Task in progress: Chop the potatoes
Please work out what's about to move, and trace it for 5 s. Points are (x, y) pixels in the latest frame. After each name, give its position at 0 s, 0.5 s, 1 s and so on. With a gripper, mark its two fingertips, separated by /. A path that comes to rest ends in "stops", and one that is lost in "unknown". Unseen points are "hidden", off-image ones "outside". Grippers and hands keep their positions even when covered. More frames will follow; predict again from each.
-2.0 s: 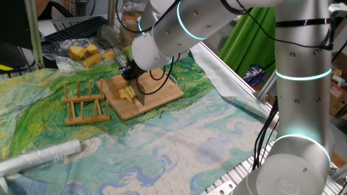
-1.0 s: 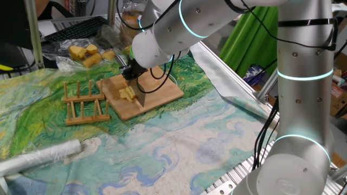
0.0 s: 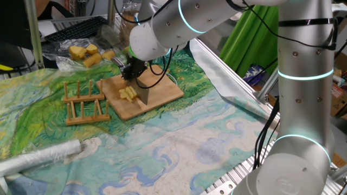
gripper: (126, 81)/(129, 80) (126, 81)/(130, 80) (127, 83)/(130, 82) (129, 83)/(129, 83) (129, 83)/(129, 83) (131, 85)/(131, 85) (133, 90)/(133, 89) (132, 91)/(133, 91) stops

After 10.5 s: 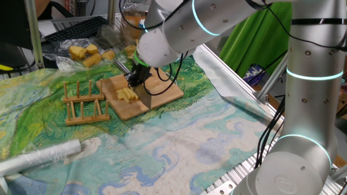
steel cleaver: (139, 90) (138, 90) (137, 90) (139, 86) (140, 84) stops
gripper: (132, 88)/(132, 88) (131, 90)/(132, 90) (131, 89)/(131, 89) (134, 86)/(134, 86) (135, 83)/(135, 83) stops

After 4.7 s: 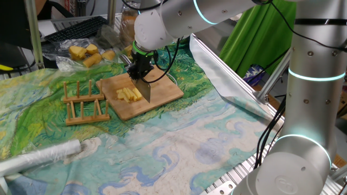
steel cleaver: (139, 83) (140, 83) (145, 84) (144, 84) (142, 86) (142, 87) (142, 88) (142, 90) (142, 90) (141, 89) (141, 87)
gripper: (135, 82)/(135, 82) (135, 82)/(135, 82) (139, 82)/(140, 82) (138, 83)/(138, 83) (137, 84)/(137, 84) (137, 85)/(137, 85) (137, 85)/(137, 85) (137, 90)/(137, 90) (137, 89)/(137, 89) (136, 87)/(137, 87) (137, 84)/(137, 84)

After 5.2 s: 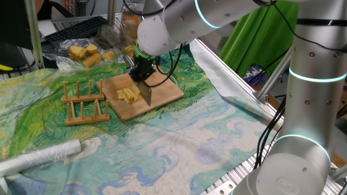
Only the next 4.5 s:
gripper: (136, 84)/(136, 84) (134, 88)/(134, 88) (134, 87)/(134, 87) (135, 84)/(135, 84) (135, 81)/(135, 81) (134, 81)/(134, 81) (131, 84)/(131, 84) (130, 82)/(131, 82) stops

